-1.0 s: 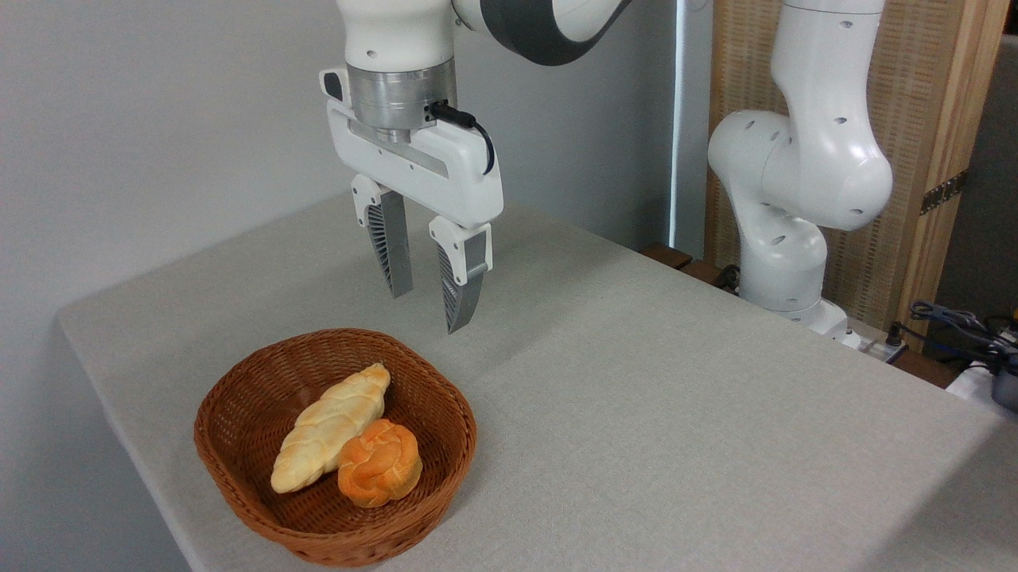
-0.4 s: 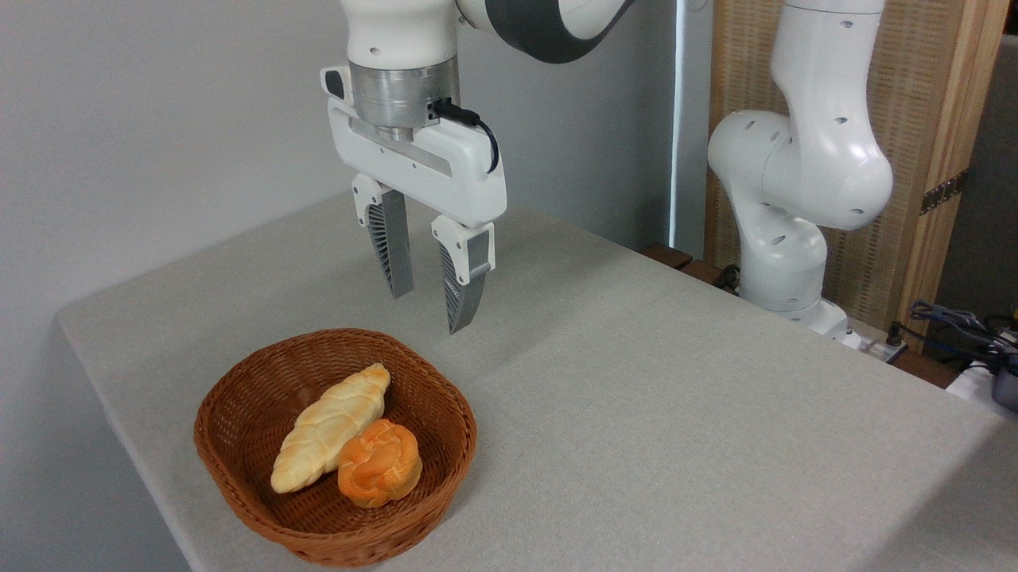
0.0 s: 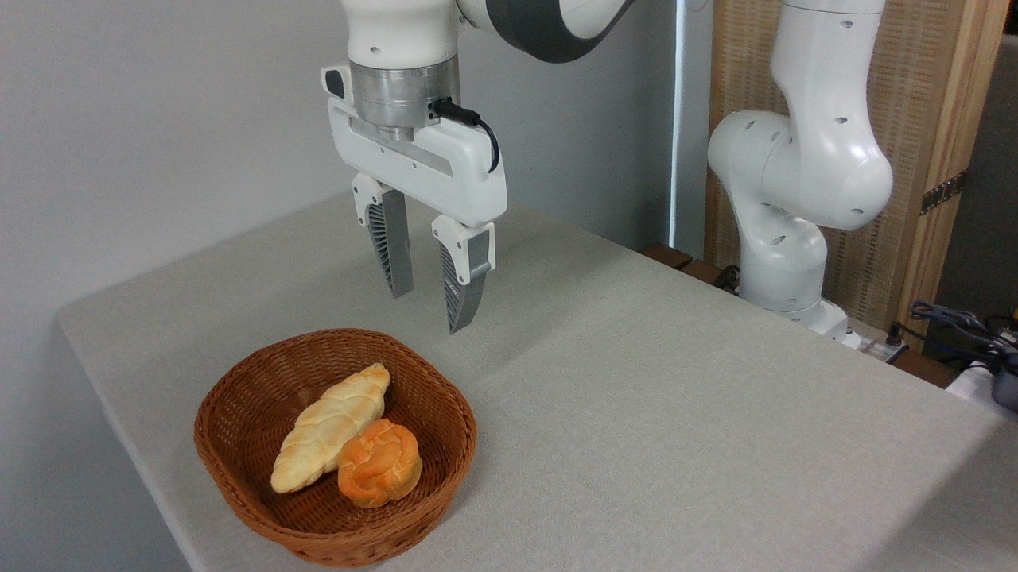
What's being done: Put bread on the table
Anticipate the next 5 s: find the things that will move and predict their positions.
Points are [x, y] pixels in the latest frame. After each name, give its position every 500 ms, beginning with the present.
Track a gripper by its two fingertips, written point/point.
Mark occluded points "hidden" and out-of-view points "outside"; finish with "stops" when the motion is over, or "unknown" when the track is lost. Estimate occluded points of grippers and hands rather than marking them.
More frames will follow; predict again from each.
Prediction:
round orange bread roll: [379, 462] [379, 462] [379, 462] [379, 462] [379, 462] [378, 460] [378, 457] [377, 454] [375, 457] [362, 442] [383, 384]
robot gripper: [398, 297]/[453, 332] [398, 297]/[453, 332] [407, 296]/[461, 331] [381, 320]/[433, 358] [354, 345]/[404, 386] [349, 376]/[393, 421] [358, 413]/[394, 460] [366, 442]/[393, 491] [364, 445]/[384, 482] [350, 428]/[369, 463] [366, 373]/[390, 405]

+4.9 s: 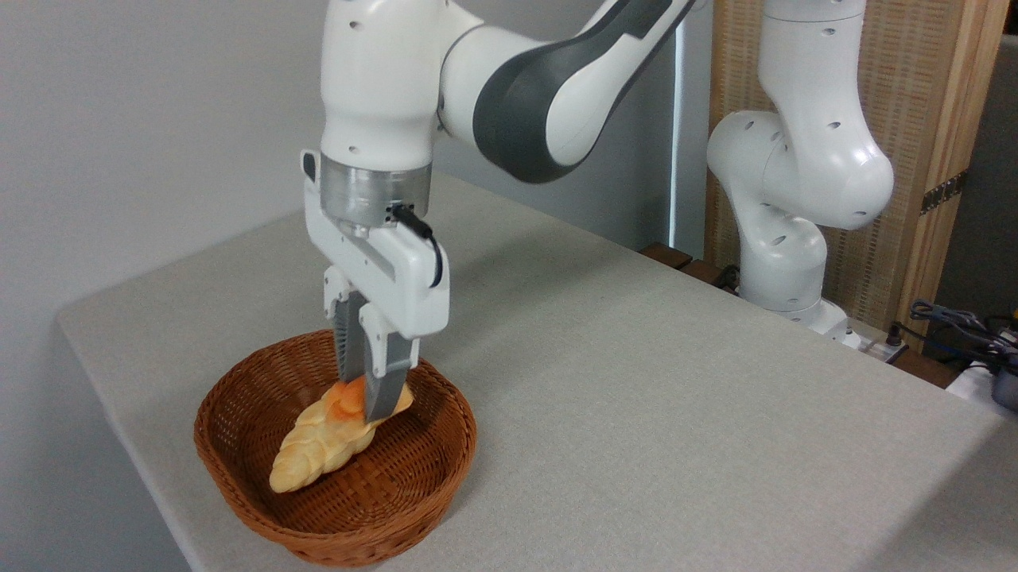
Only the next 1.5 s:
round orange bread roll: [367, 399] [447, 327] [474, 337] [501, 346]
robot gripper: [350, 388]/[374, 421] [429, 313]/[455, 343] [447, 319]/[474, 350] [464, 325]/[493, 358]

